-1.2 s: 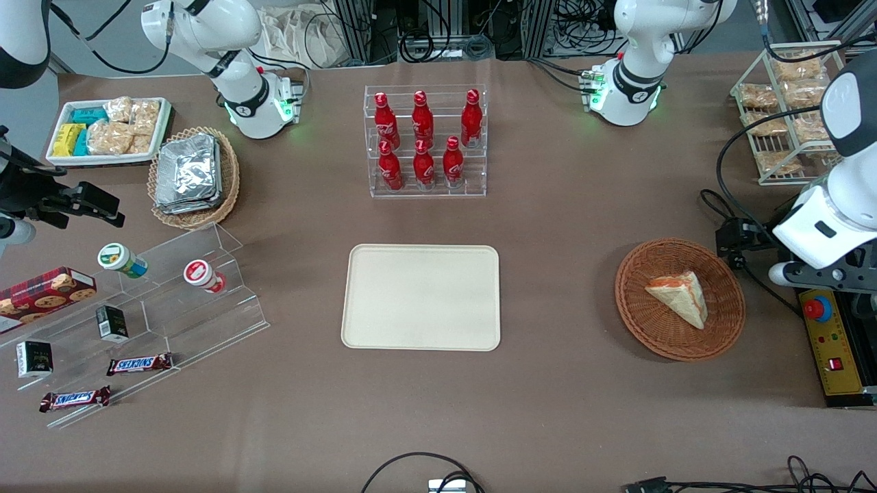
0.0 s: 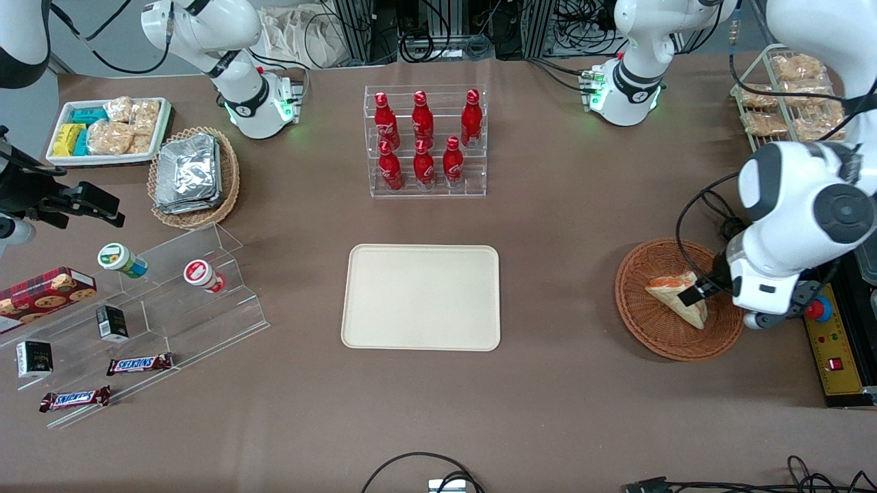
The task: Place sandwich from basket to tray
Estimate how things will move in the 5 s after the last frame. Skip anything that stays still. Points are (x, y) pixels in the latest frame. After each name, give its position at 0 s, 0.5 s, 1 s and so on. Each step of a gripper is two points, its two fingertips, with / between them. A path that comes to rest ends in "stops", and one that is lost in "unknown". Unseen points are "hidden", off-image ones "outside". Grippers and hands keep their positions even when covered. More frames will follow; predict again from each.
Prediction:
triangular sandwich: (681, 296) (681, 296) (681, 296) (684, 301) (661, 309) (596, 315) (498, 309) (473, 300) stops
gripper: (685, 299)/(719, 276) (682, 298)/(708, 271) (672, 304)/(695, 277) (674, 299)/(684, 287) (678, 303)/(686, 294) (591, 299)/(598, 296) (496, 287)/(503, 286) (465, 288)/(484, 288) (466, 291)/(507, 290) (543, 259)/(588, 253) (652, 220)/(701, 219)

